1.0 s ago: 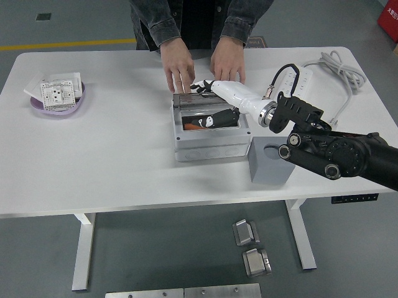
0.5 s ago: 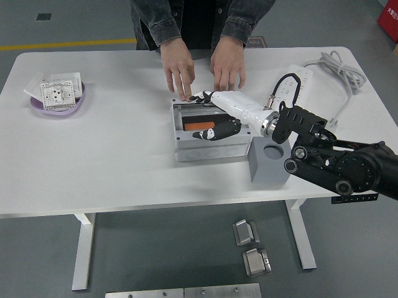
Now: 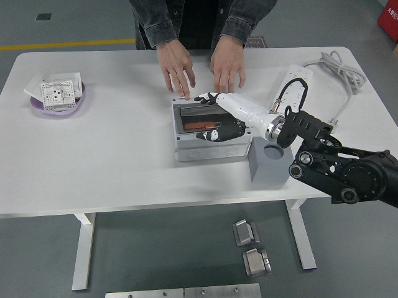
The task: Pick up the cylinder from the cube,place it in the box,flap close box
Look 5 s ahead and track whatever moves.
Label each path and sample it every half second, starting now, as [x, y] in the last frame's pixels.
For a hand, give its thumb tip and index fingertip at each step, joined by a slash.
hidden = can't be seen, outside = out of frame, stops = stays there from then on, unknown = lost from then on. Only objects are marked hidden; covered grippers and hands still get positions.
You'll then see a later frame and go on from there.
black and white robot hand: [197, 135]/[194, 99] [226, 116]/[234, 78] [304, 88]/[322, 58] [352, 75]/[373, 54] [369, 77]/[388, 60] [381, 79]/[391, 68] [381, 78]/[392, 67] [384, 75]/[394, 63] [387, 72]/[397, 61] [386, 73]/[396, 62] [381, 65]/[389, 55]
human hand on the left: [193, 86]/[188, 99] [121, 42]/[118, 48] outside outside outside outside outside outside outside outside outside
human hand on the right: [212, 73]/[216, 92] [208, 73]/[216, 97] [91, 49]/[98, 59] outside outside outside outside outside outside outside outside

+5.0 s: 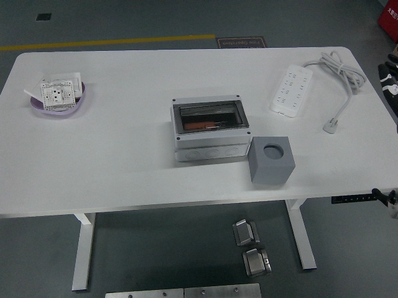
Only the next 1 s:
robot's right hand: [387, 59] [383, 56] [377, 61]

